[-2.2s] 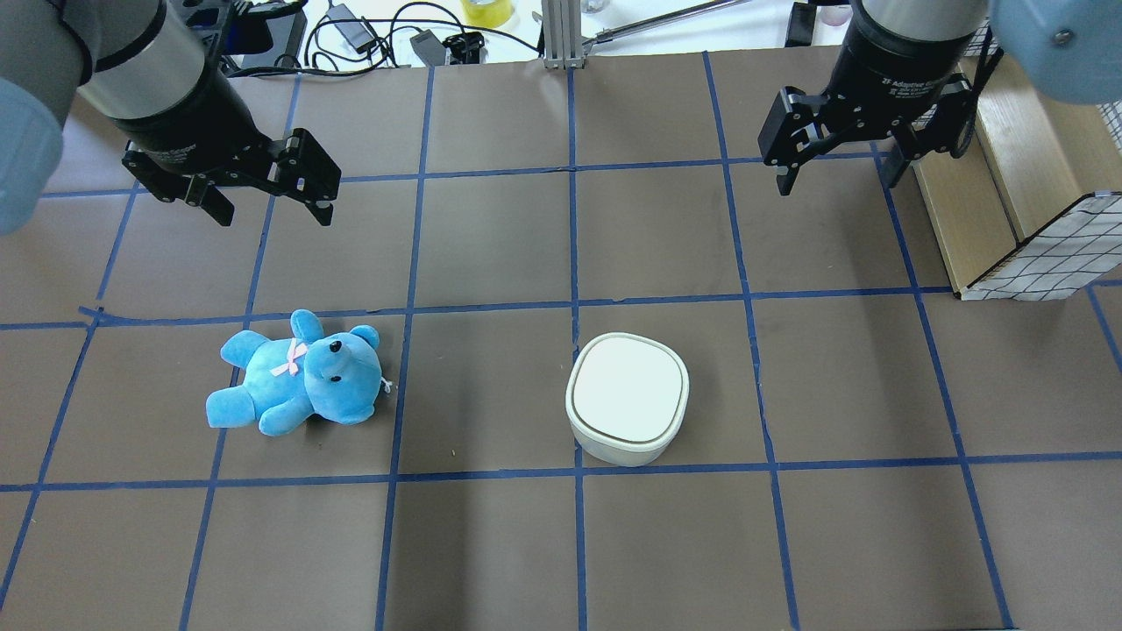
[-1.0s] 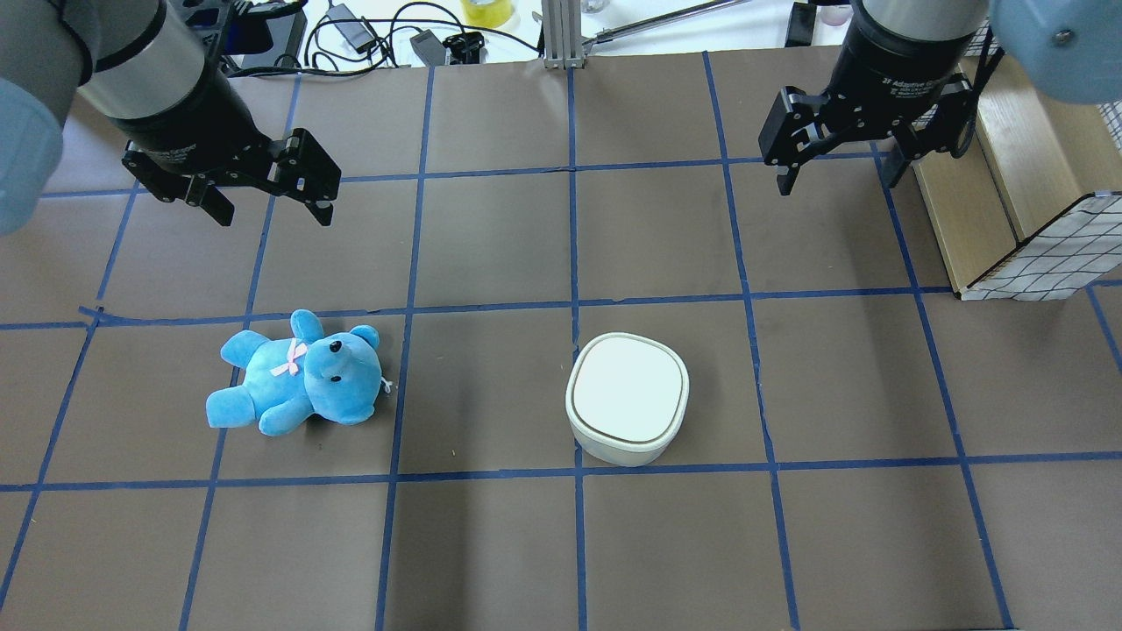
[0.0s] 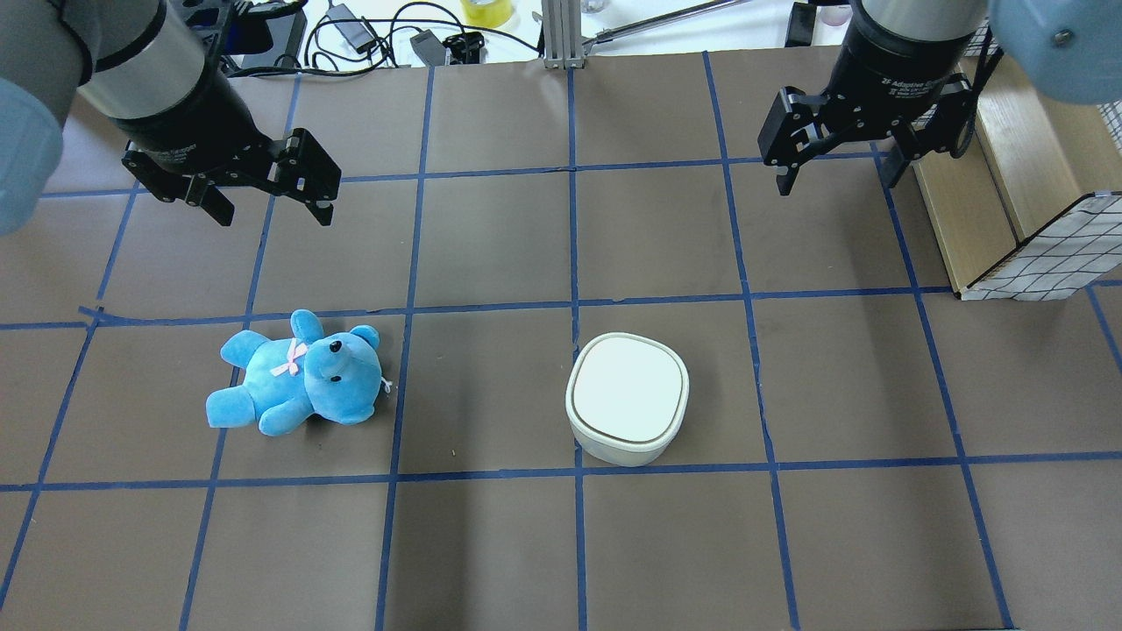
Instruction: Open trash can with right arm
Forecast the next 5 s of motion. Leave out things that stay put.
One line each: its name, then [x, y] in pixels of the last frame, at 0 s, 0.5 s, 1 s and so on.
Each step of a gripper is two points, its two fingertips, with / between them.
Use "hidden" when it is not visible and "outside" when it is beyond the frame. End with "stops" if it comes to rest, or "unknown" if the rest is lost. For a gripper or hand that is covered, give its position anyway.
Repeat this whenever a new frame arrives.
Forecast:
robot's right gripper: [786, 187]/[882, 180] [784, 187]/[880, 181] [778, 187]/[875, 184] [774, 187]/[871, 188] [675, 218]/[768, 225] [646, 304]/[664, 306] [634, 367]/[634, 367] [641, 401]/[641, 401] [645, 408]/[645, 408] [650, 404]/[650, 404] [655, 405]/[655, 405]

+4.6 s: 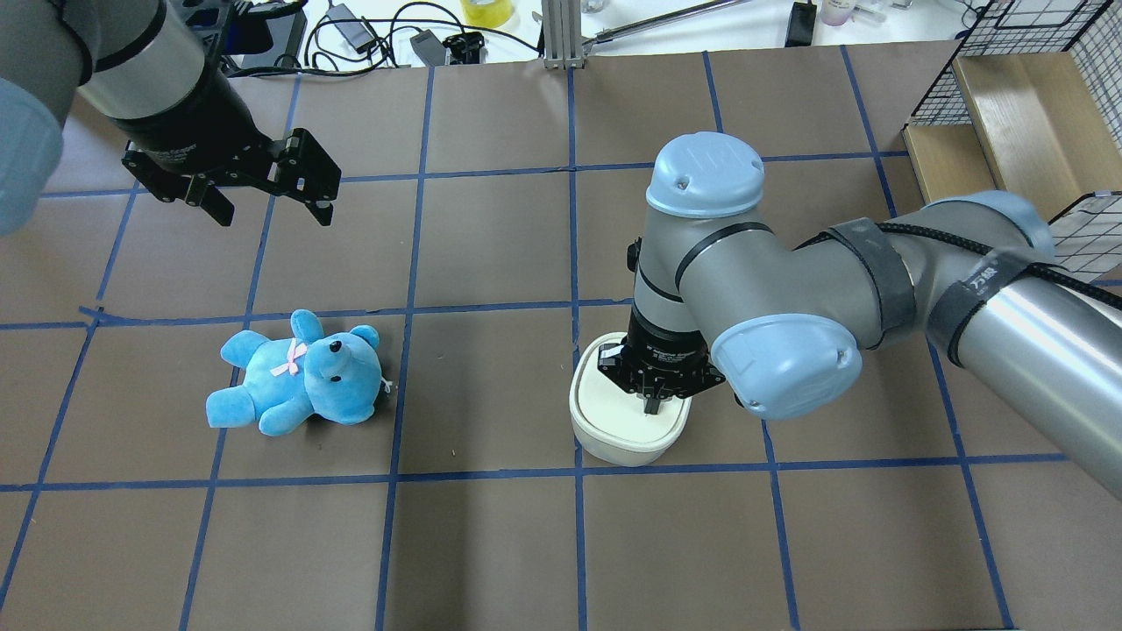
robot's right gripper: [653, 405]/[653, 405] [656, 402]/[656, 402] [654, 385]/[654, 385] [674, 345]/[674, 345] [759, 260]/[759, 260] [820, 228]/[820, 228] [850, 198]/[850, 198] [821, 171]/[821, 171] [816, 208]/[816, 208] [816, 211]/[823, 211] [795, 205]/[885, 201]

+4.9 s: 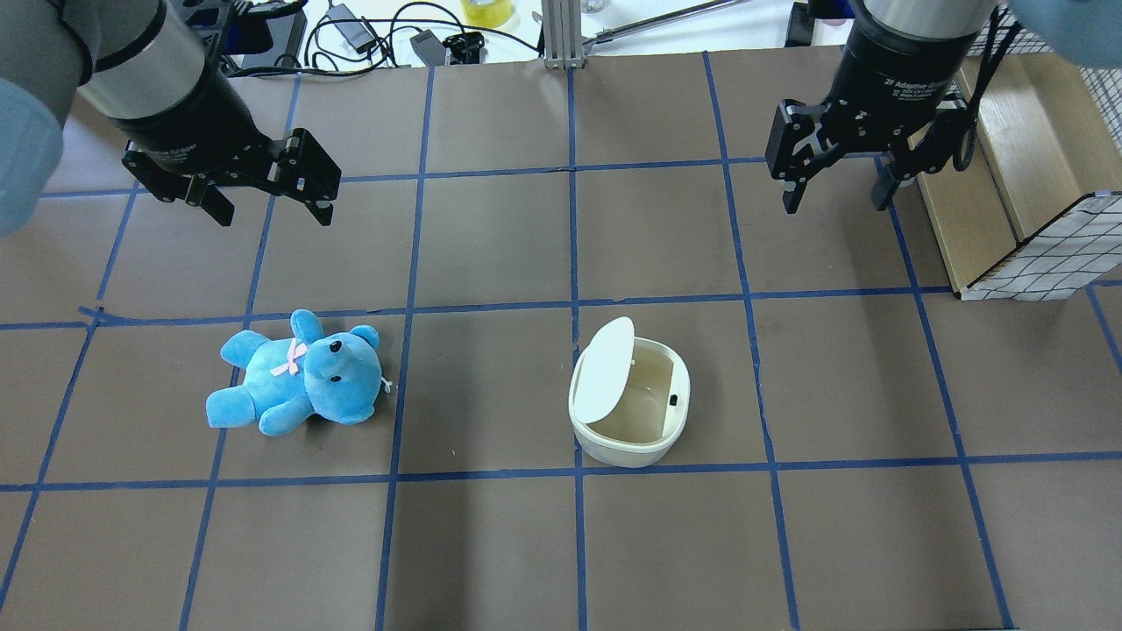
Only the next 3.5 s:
robot's right gripper: [796, 207]/[869, 205] [805, 186]/[904, 179] [791, 153]/[888, 148] [779, 157]/[874, 155] [781, 178]/[877, 176] [784, 189]/[880, 187] [791, 191]/[888, 188] [794, 191]/[891, 187]

